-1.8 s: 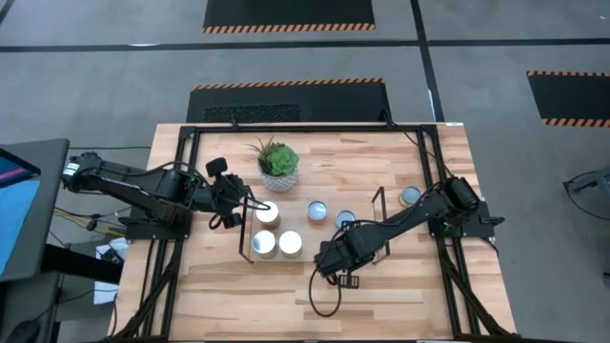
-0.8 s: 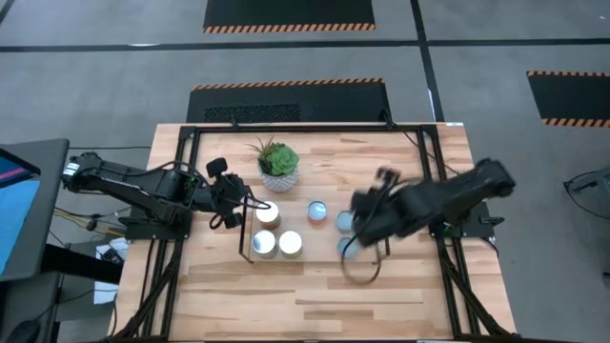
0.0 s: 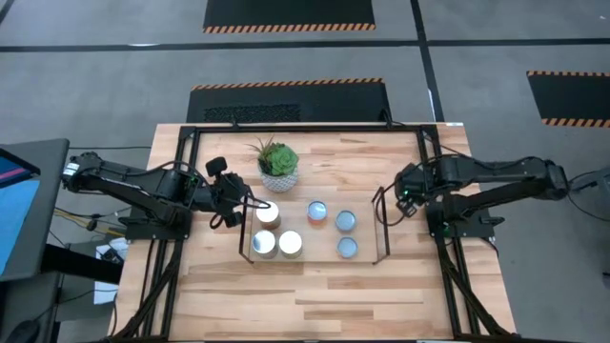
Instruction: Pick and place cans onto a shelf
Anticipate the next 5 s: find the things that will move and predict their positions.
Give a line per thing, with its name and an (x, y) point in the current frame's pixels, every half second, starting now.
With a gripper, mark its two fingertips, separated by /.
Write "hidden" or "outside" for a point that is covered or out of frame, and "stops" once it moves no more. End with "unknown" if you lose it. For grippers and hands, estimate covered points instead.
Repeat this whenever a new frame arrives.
robot's right gripper: (413, 194)/(415, 191) (409, 205)/(412, 201) (408, 204)/(413, 199) (407, 202)/(412, 196) (406, 202)/(412, 196) (405, 204)/(411, 199) (403, 206)/(407, 203) (400, 204)/(401, 204) (404, 202)/(404, 202) (413, 193)/(413, 193) (407, 162)/(407, 162)

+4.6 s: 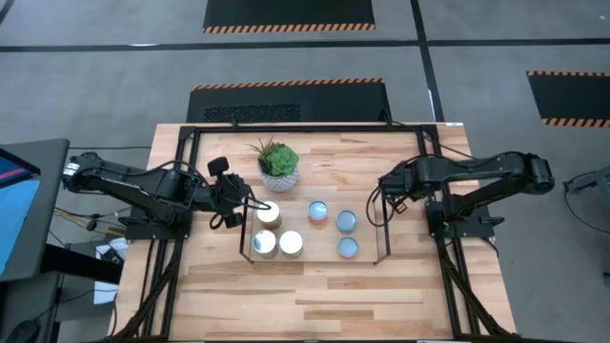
yellow-green labelled can: hidden hidden hidden (323, 222) (322, 239) (322, 242) (321, 243) hidden hidden (320, 241) hidden
robot's right gripper: (413, 189)/(414, 189) (400, 156)/(400, 156) (344, 183)/(344, 183) (326, 232)/(326, 231) (323, 254)/(323, 254) (321, 252)/(321, 252) (322, 252)/(322, 251) (320, 252)/(320, 248) (317, 251)/(317, 247) (333, 248)/(334, 247) (337, 244)/(337, 243)

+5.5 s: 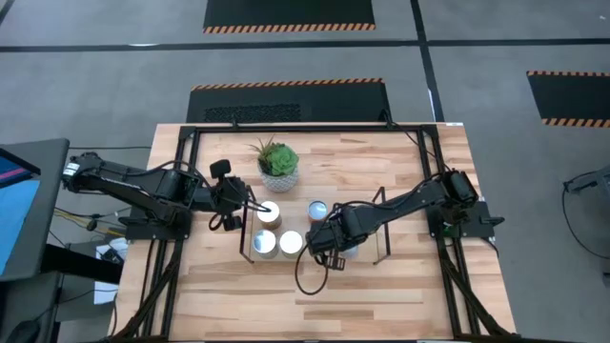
robot's left gripper: (249, 190)/(249, 195) (249, 190)/(249, 195) (249, 190)/(250, 195) (249, 190)/(250, 195) (249, 190)/(250, 195) (249, 189)/(250, 193) (249, 189)/(250, 194) (249, 188)/(250, 193) (248, 188)/(249, 193) (254, 202)/(254, 207) (265, 244)/(263, 249)
robot's right gripper: (331, 240)/(331, 239) (336, 243)/(336, 242) (345, 263)/(345, 263) (348, 267)/(348, 266) (345, 260)/(345, 259) (341, 257)/(341, 256) (322, 255)/(322, 254) (331, 244)/(331, 241) (347, 241)/(347, 237) (352, 243)/(352, 239) (357, 244)/(356, 241)

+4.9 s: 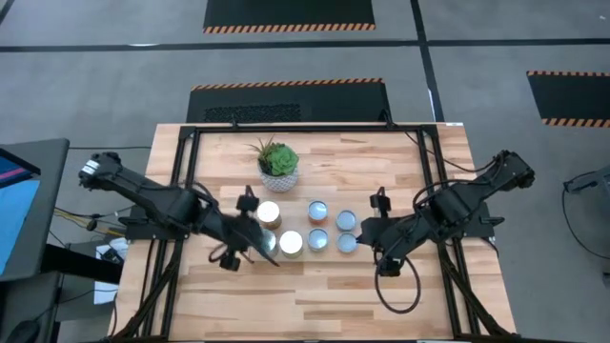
robot's left gripper: (262, 236)/(260, 241) (271, 265)/(270, 270) (263, 261)/(262, 266) (264, 252)/(264, 257) (277, 263)/(276, 268) (289, 265)/(288, 269) (292, 258)/(291, 263) (291, 253)/(290, 258) (279, 252)/(277, 257) (252, 228)/(250, 234) (235, 227)/(233, 231)
robot's right gripper: (356, 244)/(356, 240) (362, 251)/(362, 247) (363, 250)/(362, 247) (363, 250)/(362, 247) (363, 250)/(363, 247) (366, 252)/(365, 249) (368, 255)/(367, 252) (368, 255)/(367, 252) (367, 256)/(366, 253) (387, 253)/(385, 250) (415, 246)/(412, 244)

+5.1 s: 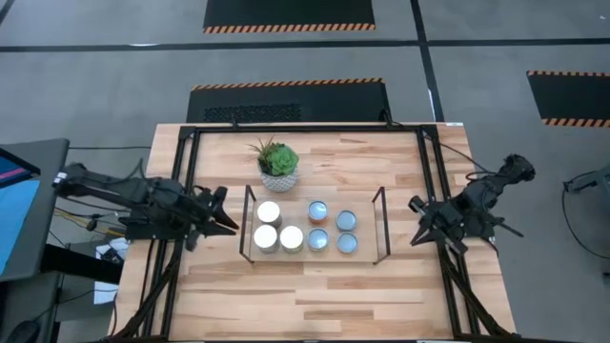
robot's left gripper: (238, 229)/(235, 233) (239, 222)/(238, 227) (237, 219)/(235, 224) (239, 213)/(237, 218) (240, 211)/(239, 216) (241, 211)/(240, 216) (240, 220)/(239, 224) (242, 209)/(241, 213) stops
robot's right gripper: (414, 246)/(412, 243) (413, 248)/(410, 246) (406, 244)/(404, 241) (396, 232)/(395, 229) (387, 225)/(386, 223) (384, 217)/(383, 214) (384, 217)/(383, 214) (384, 217)/(383, 214) (389, 216)/(388, 213) (386, 212)/(385, 209) (384, 213)/(384, 210)

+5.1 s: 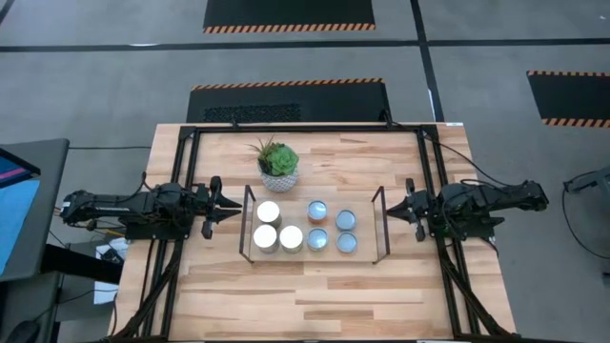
robot's left gripper: (242, 208)/(242, 212) (242, 208)/(242, 212) (242, 208)/(242, 212) (242, 208)/(242, 212) (242, 208)/(242, 212) (241, 207)/(241, 212) (241, 204)/(241, 208) (236, 196)/(236, 200) (238, 205)/(236, 210) stops

